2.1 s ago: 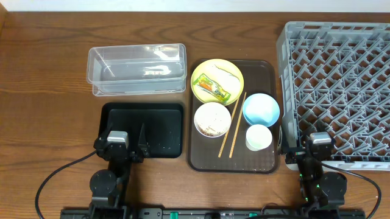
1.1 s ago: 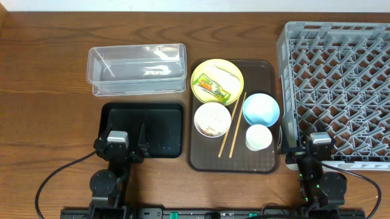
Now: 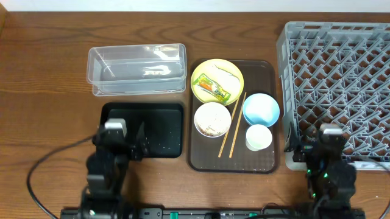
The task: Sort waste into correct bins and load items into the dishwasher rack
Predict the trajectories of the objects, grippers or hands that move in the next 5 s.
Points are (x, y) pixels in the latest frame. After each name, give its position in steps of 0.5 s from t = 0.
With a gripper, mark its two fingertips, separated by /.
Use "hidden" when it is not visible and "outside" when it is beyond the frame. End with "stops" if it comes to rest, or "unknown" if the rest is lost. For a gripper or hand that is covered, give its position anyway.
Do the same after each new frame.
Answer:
green snack wrapper: (211, 88) (211, 88) (211, 88) (211, 88) hidden (211, 88) hidden (174, 50) (167, 64) (163, 72) (163, 72)
left gripper: (107, 120)/(143, 122) (108, 99)/(141, 102) (147, 77)/(172, 87) (198, 74)/(214, 86) (207, 82)/(221, 92) (210, 85)/(216, 90) (200, 77)/(206, 81) (174, 54)/(181, 58) (199, 63)/(210, 70) (218, 71)/(231, 80) (221, 75)/(228, 80)
right gripper: (291, 123)/(326, 122) (297, 110)/(330, 109) (300, 107)/(330, 106) stops

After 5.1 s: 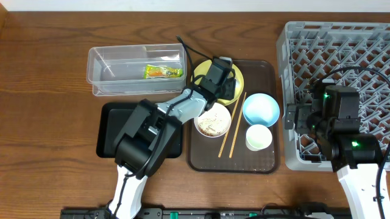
crumpled white tissue: (224, 77) hidden hidden hidden hidden (153, 77) stops
pale pink bowl: (213, 120) (213, 120) (213, 120) (213, 120) (213, 120) (213, 120) (213, 120) (212, 120) (211, 120) (207, 120) (188, 113)
rice leftovers: (211, 123) (211, 123) (211, 123) (211, 123) (211, 123) (211, 123) hidden hidden hidden hidden (182, 115)
left gripper: (222, 75)/(228, 80) (218, 75)/(222, 79) (156, 66)/(162, 68) (161, 73)/(176, 80) (185, 89)/(202, 98) (222, 110)/(235, 120) (223, 114)/(235, 122) (225, 116)/(233, 122) (226, 117)/(231, 121) (223, 117)/(228, 120) (198, 101)/(203, 105)

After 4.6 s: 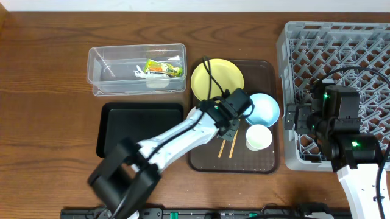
pale pink bowl: (205, 121) (183, 111) (168, 117) (166, 116) (165, 115) (168, 116) (178, 118) (193, 120) (208, 123) (214, 123) (214, 123)
rice leftovers: hidden (182, 115) (160, 122) (158, 125) stops
white cup: (258, 137) (258, 137) (258, 137) (258, 137) (258, 137) (258, 137) (258, 137) (258, 137) (258, 137) (249, 124) (234, 101)
left gripper: (221, 116)/(225, 120) (192, 97)/(197, 101) (171, 109)/(173, 107) (163, 104)/(166, 101) (158, 101)/(161, 98) (165, 103)/(167, 100) (181, 107)/(185, 105) (199, 110)/(206, 112) (217, 113)/(228, 118) (222, 107)/(230, 114) (217, 95)/(219, 103)
right gripper: (299, 107)/(329, 106) (299, 107)/(329, 106) (299, 107)/(329, 106) (299, 107)/(329, 106) (299, 107)/(329, 106) (299, 107)/(329, 106) (299, 107)/(329, 106) (299, 107)/(329, 106) (299, 107)/(329, 106) (295, 108)/(323, 101) (290, 109)/(312, 92)

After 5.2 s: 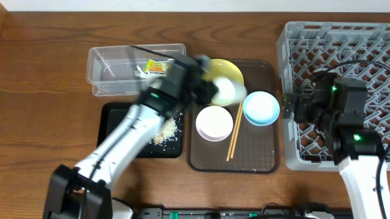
white cup: (229, 92) (234, 92) (239, 92) (239, 92) (273, 85) (335, 112) (345, 120) stops
left gripper: (216, 90)/(214, 99) (222, 91)/(219, 99) (226, 91)/(221, 99) (223, 89)/(219, 101) (192, 93)/(194, 107) (161, 97)/(170, 107) (156, 97)/(166, 106) stops
right gripper: (288, 109)/(308, 88) (260, 112)/(276, 86) (238, 112)/(251, 84) (238, 105)/(249, 84) (271, 96)/(283, 75) (327, 117)/(336, 99) (336, 123)/(342, 106) (340, 119)/(339, 104) (342, 117)/(343, 103) (345, 118)/(349, 104) (343, 109)/(348, 95)

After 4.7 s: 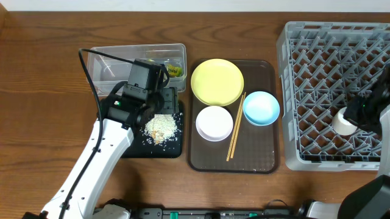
light blue bowl: (261, 108) (261, 108) (261, 108) (260, 109) (258, 109) (264, 92) (284, 53) (309, 29) (328, 32) (323, 39) (309, 49)
right gripper: (346, 119)/(351, 105) (341, 103)/(346, 89) (302, 98)/(310, 87) (267, 101)/(275, 94) (268, 103)/(275, 98) (276, 89)/(281, 85) (293, 51)/(298, 49) (312, 28)/(318, 25) (326, 28)/(332, 26) (321, 36)/(328, 33) (307, 42)/(317, 38)

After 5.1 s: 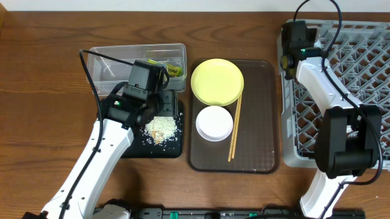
pale pink bowl: (214, 123) (214, 123) (214, 123) (219, 123) (269, 72) (321, 26) (334, 37) (346, 48) hidden hidden (330, 59)
light blue bowl: (307, 51) (303, 55) (300, 58) stops
left gripper: (156, 99)/(166, 107) (156, 99)/(166, 107) (152, 99)/(162, 107) (136, 98)/(149, 105) (132, 97)/(145, 103) stops
right gripper: (305, 44)/(314, 39) (277, 67)/(286, 58) (248, 94)/(257, 83) (231, 119)/(238, 114) (278, 69)/(283, 66) (326, 26)/(331, 23) (336, 39)/(342, 36) (346, 51)/(352, 48) (321, 56)/(328, 49) (269, 66)/(278, 56) (236, 81)/(244, 76)

